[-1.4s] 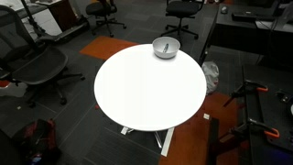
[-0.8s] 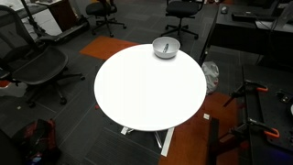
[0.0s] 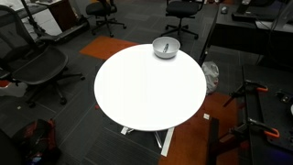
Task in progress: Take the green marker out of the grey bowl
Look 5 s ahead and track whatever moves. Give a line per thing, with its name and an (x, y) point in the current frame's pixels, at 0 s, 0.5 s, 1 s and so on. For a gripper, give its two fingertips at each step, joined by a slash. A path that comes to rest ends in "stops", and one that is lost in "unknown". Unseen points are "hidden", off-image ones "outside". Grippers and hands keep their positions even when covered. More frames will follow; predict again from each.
gripper: (242, 8)/(239, 12) (227, 11)/(212, 13) (211, 17)/(192, 16) (199, 22)/(180, 20) (190, 26)/(172, 23) (186, 31)/(169, 29) (181, 35)/(165, 34) (177, 39)/(163, 37) (174, 42)/(160, 40) (173, 45)/(160, 44) (173, 47)/(160, 47)

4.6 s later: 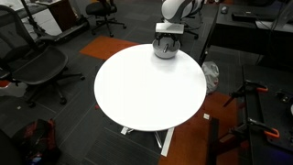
green marker: (166, 48) (166, 48) (166, 48) (165, 48) (163, 46) (164, 43) (165, 40) (173, 51) (180, 61) (183, 69) (185, 74)
gripper: (174, 45)/(160, 44) (173, 48)/(160, 48) (169, 50)/(163, 50) (167, 50)/(164, 50) (164, 43)/(162, 43) (163, 35)/(160, 35) (165, 36)/(161, 36) (170, 47)/(167, 47) (178, 57)/(175, 58) (182, 65)/(179, 66) (182, 71)/(179, 72)

